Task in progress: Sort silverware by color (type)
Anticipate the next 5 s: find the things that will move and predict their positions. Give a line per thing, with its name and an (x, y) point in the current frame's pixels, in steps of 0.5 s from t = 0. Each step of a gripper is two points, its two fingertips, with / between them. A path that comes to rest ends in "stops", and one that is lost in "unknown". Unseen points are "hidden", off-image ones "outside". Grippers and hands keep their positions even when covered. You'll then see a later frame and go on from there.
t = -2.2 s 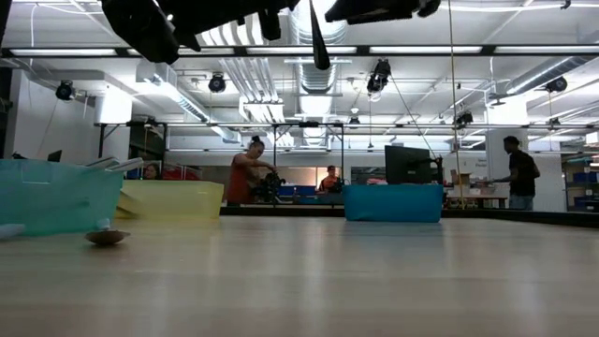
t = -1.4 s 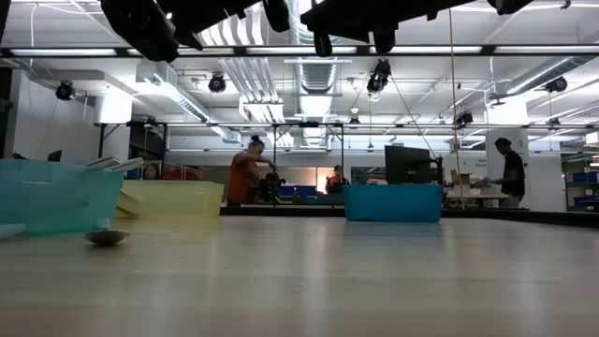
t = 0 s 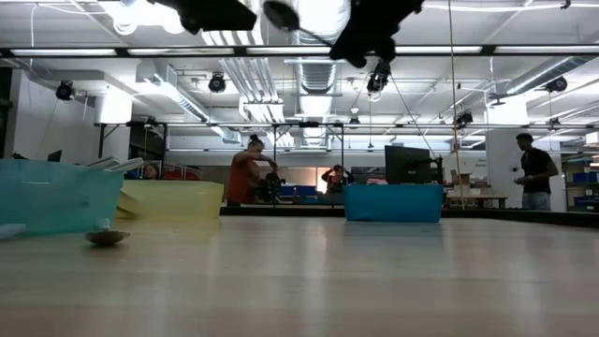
silver metal spoon: (314, 36) (277, 110) (256, 125) (244, 126) (232, 127) (216, 133) (186, 156) (179, 172) (174, 193) stops
robot's left gripper: (254, 27)/(256, 20) (234, 45)/(236, 49) (241, 95)/(240, 97) (245, 126)/(244, 131) (241, 129)/(241, 131) (226, 142)/(226, 142) (189, 166)/(189, 166) (187, 173)/(187, 173) (171, 156)/(171, 156) (173, 162)/(173, 162) (176, 174)/(176, 174)
robot's right gripper: (331, 58)/(331, 58) (304, 118)/(304, 118) (284, 138)/(284, 138) (266, 129)/(266, 130) (254, 124)/(254, 124) (249, 120)/(251, 121) (254, 110)/(259, 115) (266, 112)/(271, 117) (308, 97)/(310, 105) (337, 41)/(337, 53) (340, 27)/(341, 40)

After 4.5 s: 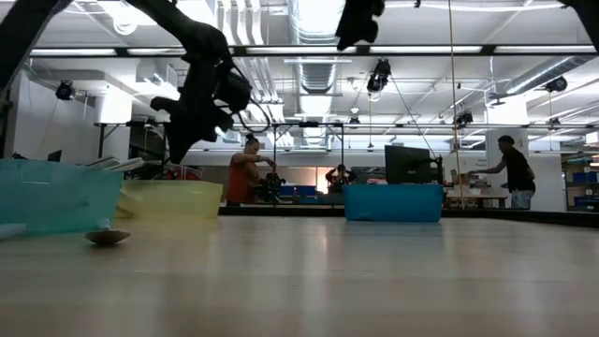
silver metal spoon: (174, 195) (178, 195) (183, 194) (189, 194) (191, 194) (191, 194) (191, 194) (193, 193) (190, 180) (184, 167) (178, 172)
robot's left gripper: (173, 162)/(173, 162) (176, 174)/(176, 174) (183, 175)/(179, 174) (205, 152)/(204, 152) (213, 158)/(213, 158) (206, 174)/(207, 178) (204, 194)/(205, 198) (203, 195)/(203, 195) (200, 183)/(200, 183) (199, 168)/(199, 168) (182, 164)/(182, 164)
robot's right gripper: (337, 41)/(337, 53) (340, 27)/(341, 40) (340, 28)/(341, 40) (346, 45)/(346, 57) (349, 61)/(350, 71) (345, 92)/(346, 100) stops

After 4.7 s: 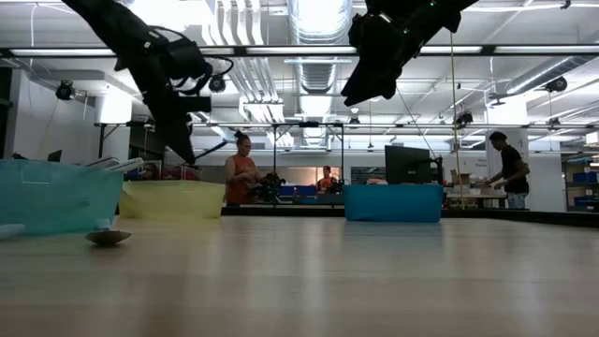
silver metal spoon: (183, 164) (175, 178) (178, 176) (183, 176) (180, 197) (180, 197) (180, 197) (185, 179) (180, 166) (182, 180) (184, 192)
robot's left gripper: (193, 164)/(193, 164) (180, 176)/(180, 176) (184, 175)/(184, 175) (189, 176)/(189, 177) (189, 176)/(189, 177) (191, 189)/(187, 191) (190, 206)/(189, 207) (192, 188)/(192, 188) (181, 176)/(180, 176) (169, 181)/(169, 181) (170, 176)/(170, 176)

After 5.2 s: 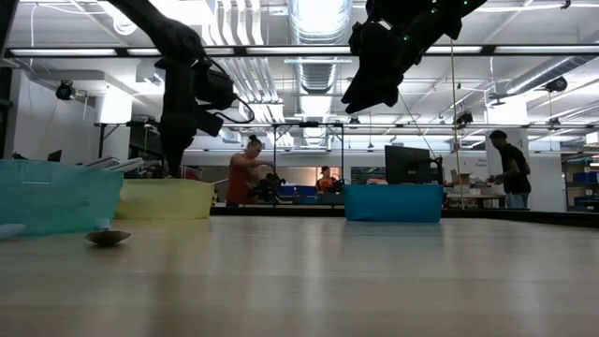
blue-handled spoon: (106, 233) (106, 233) (106, 233) (106, 233) (106, 233) (117, 232) (146, 231) (174, 229) (194, 229) stops
robot's left gripper: (173, 175)/(173, 174) (206, 149)/(205, 149) (206, 132)/(204, 131) (160, 122)/(148, 119) (129, 186)/(103, 189) (120, 228)/(92, 236) (130, 231)/(120, 234) (170, 223)/(170, 223) (275, 111)/(274, 111) (208, 119)/(208, 119) (160, 183)/(160, 183)
robot's right gripper: (343, 102)/(346, 111) (358, 112)/(360, 123) (366, 119)/(369, 133) (376, 82)/(374, 103) (399, 61)/(392, 88) (414, 51)/(403, 80) (414, 51)/(403, 80) (449, 59)/(434, 88) (445, 79)/(430, 97) (367, 72)/(364, 88) (289, 159)/(290, 160)

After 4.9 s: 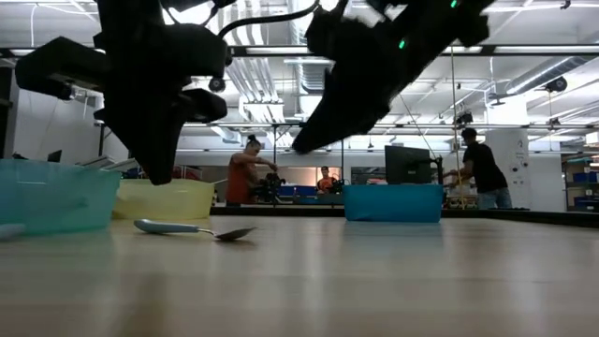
blue-handled spoon: (194, 229) (194, 229) (194, 229) (207, 230) (220, 230) (220, 230) (220, 230) (220, 230) (214, 231) (216, 224) (251, 194)
robot's left gripper: (162, 181)/(162, 181) (156, 195)/(156, 195) (158, 232)/(158, 232) (221, 219)/(221, 219) (239, 164)/(239, 164) (225, 41)/(225, 41) (201, 12)/(201, 12) (201, 20)/(201, 20) stops
robot's right gripper: (301, 144)/(303, 147) (255, 185)/(255, 185) (251, 230)/(251, 230) (254, 236)/(254, 236) (292, 185)/(292, 185) (252, 130)/(252, 130) (212, 115)/(212, 115) (229, 185)/(229, 185) (233, 222)/(221, 218) (233, 240)/(216, 234) (234, 257)/(232, 257)

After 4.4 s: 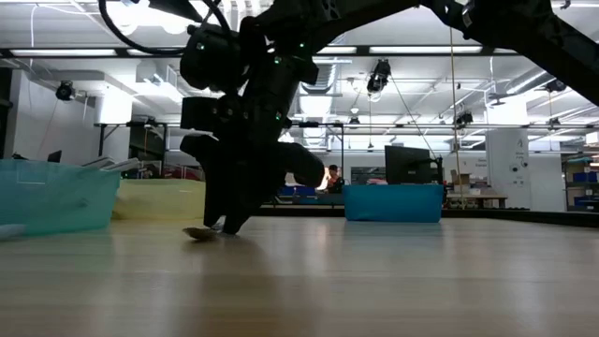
blue-handled spoon: (209, 230) (244, 200) (279, 170) (318, 148) (366, 160) (386, 187) (388, 199) hidden hidden hidden hidden
robot's left gripper: (201, 20)/(201, 20) (202, 20)/(202, 20) (202, 20)/(202, 20) (201, 19)/(201, 19) (201, 20)/(201, 20) (201, 20)/(201, 20) (201, 20)/(201, 20) (223, 57)/(223, 57) (197, 151)/(197, 151) (191, 171)/(192, 170) (187, 178)/(188, 178)
robot's right gripper: (233, 233)/(217, 226) (232, 257)/(229, 256) (268, 216)/(266, 216) (315, 150)/(315, 150) (366, 160)/(366, 160) (382, 186)/(382, 186) (383, 196)/(384, 196) (371, 168)/(373, 168) (350, 150)/(351, 150) stops

